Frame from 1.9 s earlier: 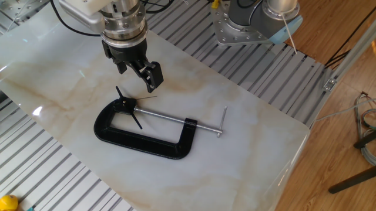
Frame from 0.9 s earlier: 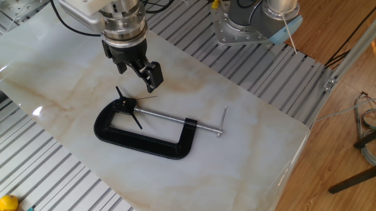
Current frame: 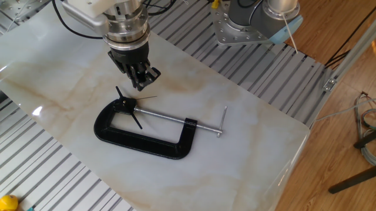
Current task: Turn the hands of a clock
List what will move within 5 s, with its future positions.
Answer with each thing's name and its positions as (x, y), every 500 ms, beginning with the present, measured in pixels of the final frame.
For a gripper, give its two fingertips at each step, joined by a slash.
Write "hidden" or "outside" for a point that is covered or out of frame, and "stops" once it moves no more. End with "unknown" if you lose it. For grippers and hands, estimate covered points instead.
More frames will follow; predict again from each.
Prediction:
gripper: (140, 86)/(139, 86) (138, 86)/(138, 86) (136, 89)/(136, 88) (142, 86)/(141, 86) (139, 98)/(138, 97) (139, 104)/(139, 104) (139, 115)/(138, 115) (141, 122)/(140, 121) (142, 122)/(141, 122) (145, 122)/(144, 122) (147, 124)/(147, 124)

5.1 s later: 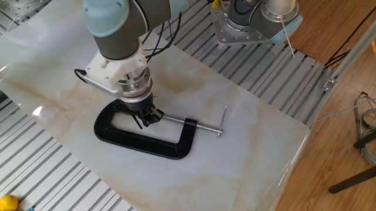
gripper: (148, 124)/(148, 124) (146, 126)/(145, 125) (136, 123)/(136, 123) (134, 122)/(134, 122) (136, 122)/(135, 121) (137, 122)/(136, 122) (140, 123)/(139, 123) (137, 126)/(137, 126) (126, 126)/(126, 126) (116, 123)/(116, 123) (117, 123)/(116, 123)

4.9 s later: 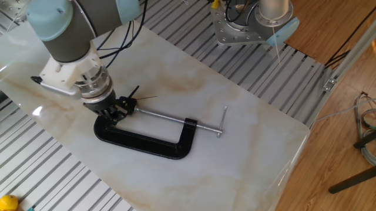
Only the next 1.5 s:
gripper: (116, 123)/(115, 123) (122, 120)/(121, 120) (125, 114)/(125, 114) (123, 109)/(123, 109)

